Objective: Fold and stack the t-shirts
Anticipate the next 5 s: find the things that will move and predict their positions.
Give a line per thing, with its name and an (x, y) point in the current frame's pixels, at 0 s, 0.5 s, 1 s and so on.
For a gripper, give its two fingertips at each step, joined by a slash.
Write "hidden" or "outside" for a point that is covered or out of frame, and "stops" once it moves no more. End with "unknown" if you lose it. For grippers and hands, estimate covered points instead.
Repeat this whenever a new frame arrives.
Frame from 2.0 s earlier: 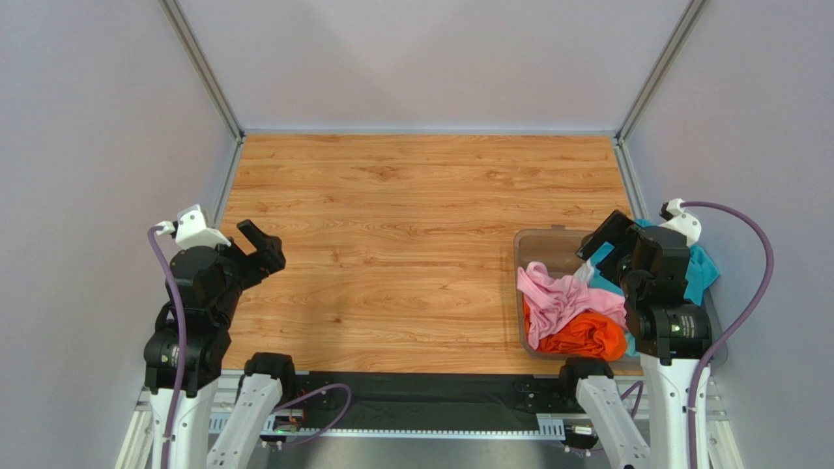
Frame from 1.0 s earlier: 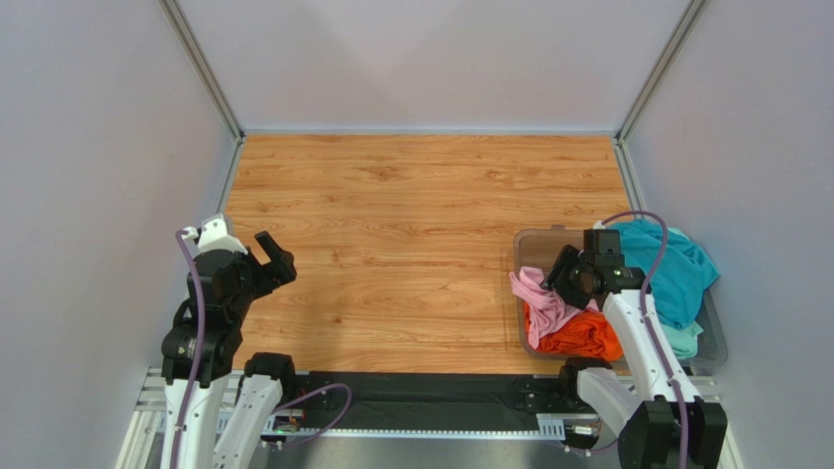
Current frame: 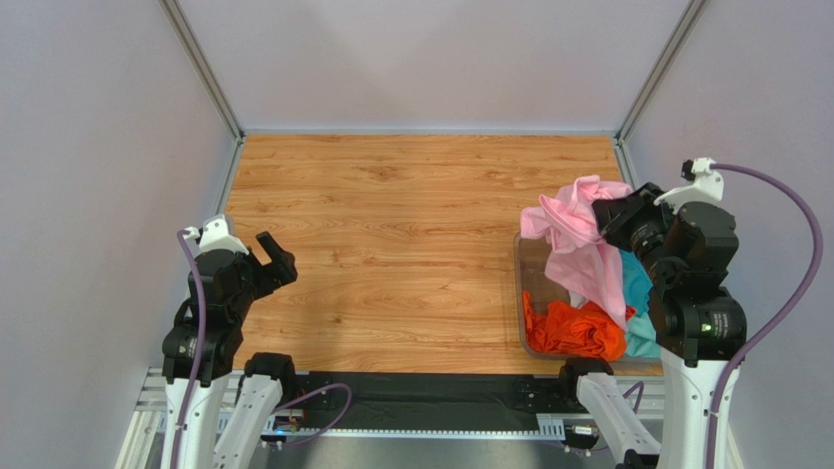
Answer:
pink t-shirt: (580, 241) (520, 160) (405, 274) (412, 288) (412, 288) (412, 288) (412, 288) (409, 283) (405, 275) (395, 219) (376, 254)
robot's left gripper: (253, 270)/(291, 254) (257, 270)/(294, 255) (270, 277)/(305, 261) (334, 308)/(360, 296) (361, 332)/(377, 325) (374, 322)/(374, 322) (366, 312)/(366, 312) (358, 310)/(358, 310) (337, 265)/(337, 265) (270, 163)/(270, 163) (119, 145)/(119, 145)
robot's right gripper: (599, 201)/(603, 203) (498, 123)/(501, 123) (433, 286)/(463, 275) (449, 299)/(482, 290) (450, 322)/(482, 314) (450, 324)/(483, 317) (444, 367)/(474, 348) (445, 361)/(454, 355) (478, 317)/(478, 317) (524, 190)/(524, 190) (588, 130)/(588, 130)

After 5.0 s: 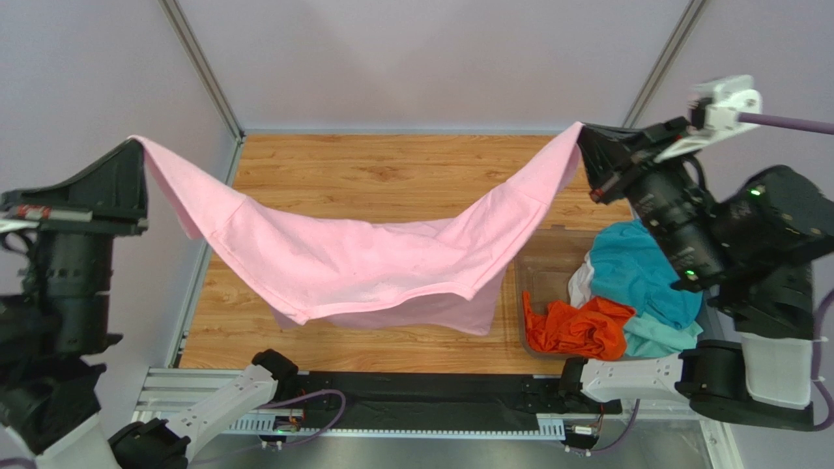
pink t-shirt: (375, 255) (397, 215) (388, 107) (386, 231) (386, 234) (385, 236) (383, 242) (383, 255) (383, 258) (382, 252) (375, 271)
robot's left gripper: (140, 133)/(140, 133) (263, 41)/(263, 41) (227, 105)/(227, 105) (239, 287)/(266, 261) (293, 271)/(321, 247) (309, 289)/(337, 268) (305, 273)/(333, 253) (308, 229)/(336, 211) (307, 283)/(335, 262) (305, 260)/(333, 242) (302, 258)/(332, 240)
robot's right gripper: (574, 124)/(574, 124) (515, 54)/(515, 54) (540, 103)/(540, 103) (491, 268)/(513, 263) (455, 251)/(487, 241) (443, 284)/(476, 277) (389, 359)/(419, 339) (341, 351)/(368, 325) (437, 236)/(471, 232) (441, 264)/(474, 262) (429, 314)/(466, 308)

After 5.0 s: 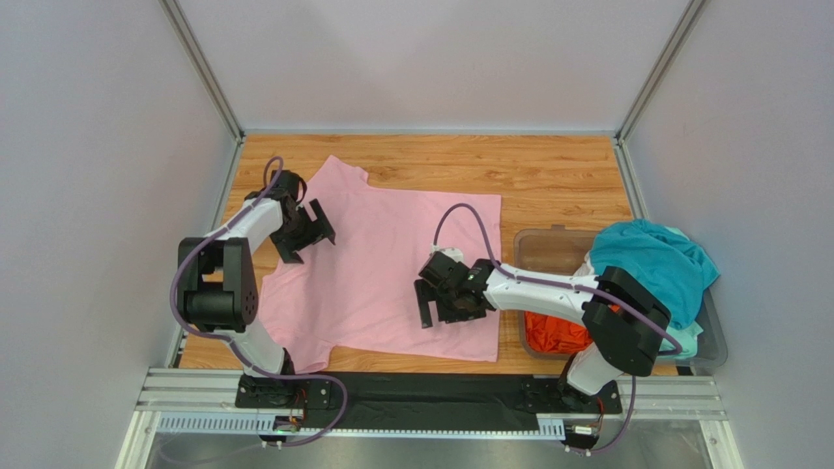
pink t-shirt: (375, 271) (375, 271) (375, 260) (374, 236) stops
robot's left gripper: (304, 260)/(333, 242) (304, 238)/(333, 222) (303, 234)/(331, 218) (303, 211)/(330, 195) (288, 240)/(317, 220) (290, 323)/(315, 295) (293, 339)/(317, 309) (301, 333)/(311, 319) (307, 323)/(307, 323) (300, 319)/(300, 319) (299, 318)/(299, 318)
robot's right gripper: (427, 323)/(463, 317) (448, 249)/(484, 249) (452, 227)/(485, 229) (451, 190)/(482, 194) (456, 203)/(491, 204) (463, 253)/(499, 256) (465, 259)/(500, 262) (463, 261)/(499, 263) (461, 282)/(496, 279) (462, 302)/(496, 298) (478, 304)/(491, 302)

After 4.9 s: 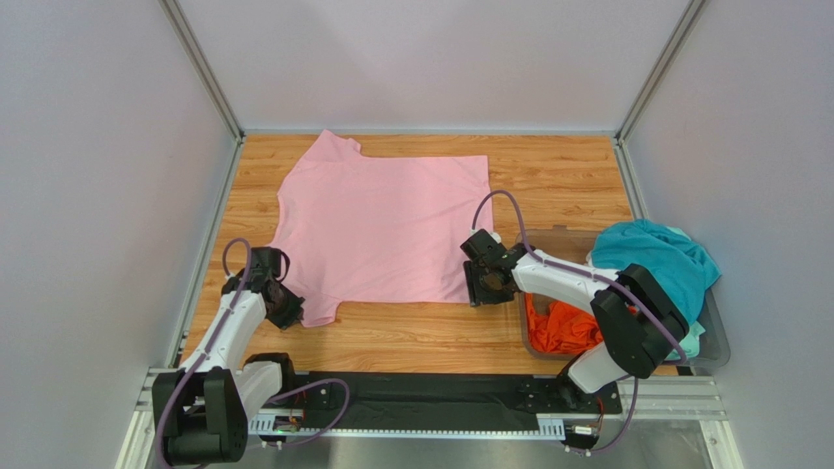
pink t-shirt: (374, 231) (375, 232) (377, 237) (380, 229) (378, 221) (378, 216) (378, 216) (378, 216) (377, 224) (370, 260) (366, 289)
robot's left gripper: (299, 319)/(299, 319) (295, 319)/(295, 319) (292, 314)/(292, 314) (300, 281)/(300, 281) (301, 243)/(301, 243) (311, 216)/(311, 216) (304, 212)/(329, 192) (307, 222)/(332, 202) (306, 249)/(331, 228) (294, 293)/(320, 270) (284, 323)/(310, 296)
robot's right gripper: (476, 304)/(493, 301) (483, 316)/(483, 316) (480, 322)/(480, 322) (477, 293)/(477, 293) (480, 267)/(480, 267) (486, 250)/(486, 250) (481, 236)/(495, 237) (449, 244)/(481, 243) (449, 263)/(481, 262) (447, 305)/(480, 301) (449, 332)/(484, 328)

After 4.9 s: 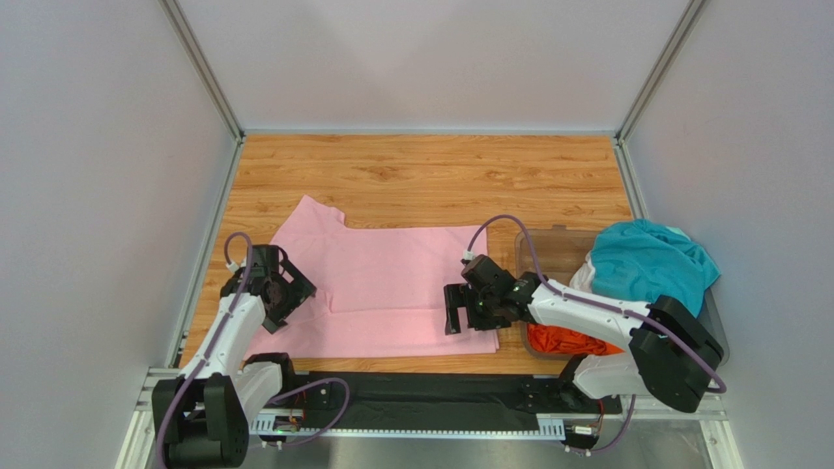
pink t-shirt: (366, 289) (366, 290) (366, 290) (366, 290) (366, 290) (366, 290) (366, 290) (366, 290) (366, 290) (368, 294) (371, 308)
robot's left gripper: (285, 321)/(311, 295) (277, 278)/(303, 250) (286, 207)/(311, 186) (302, 205)/(317, 195) (305, 206)/(309, 204) (309, 210)/(309, 210) (306, 208)/(306, 208) (306, 221)/(306, 221) (306, 222)/(306, 222) (299, 233)/(299, 233) (281, 268)/(281, 268)
robot's right gripper: (447, 331)/(482, 327) (446, 285)/(483, 280) (461, 265)/(498, 263) (464, 264)/(500, 264) (466, 266)/(502, 266) (464, 226)/(500, 228) (468, 221)/(498, 225) (470, 223)/(494, 227) (479, 224)/(480, 224) (483, 234)/(483, 234) (497, 255)/(497, 255)

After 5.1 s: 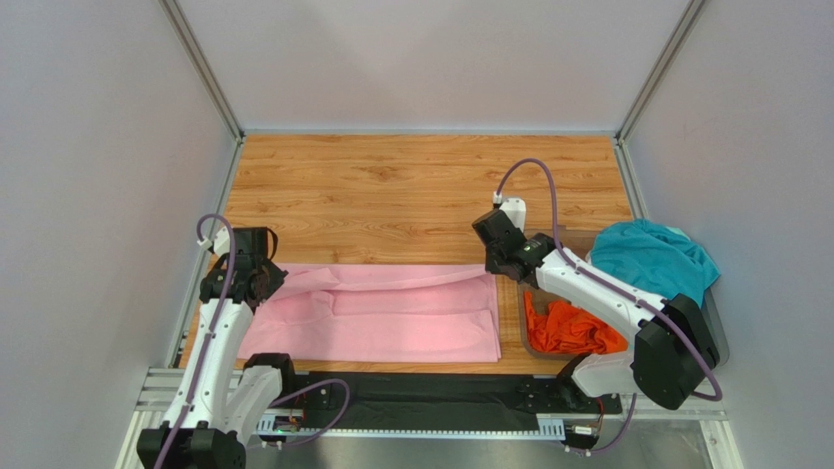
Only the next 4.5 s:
robot's left gripper: (274, 282)/(274, 282) (276, 316)/(277, 315) (270, 316)/(293, 284) (295, 288)/(314, 259) (300, 285)/(316, 255) (298, 285)/(315, 256) (296, 286)/(313, 257) (293, 286)/(311, 257) (297, 278)/(319, 252) (308, 313)/(333, 288)
robot's right gripper: (499, 261)/(499, 261) (498, 287)/(501, 287) (450, 295)/(485, 289) (343, 302)/(362, 280) (312, 323)/(323, 299) (323, 356)/(331, 325) (304, 313)/(318, 285) (333, 347)/(344, 318) (362, 302)/(389, 277) (431, 288)/(464, 281)

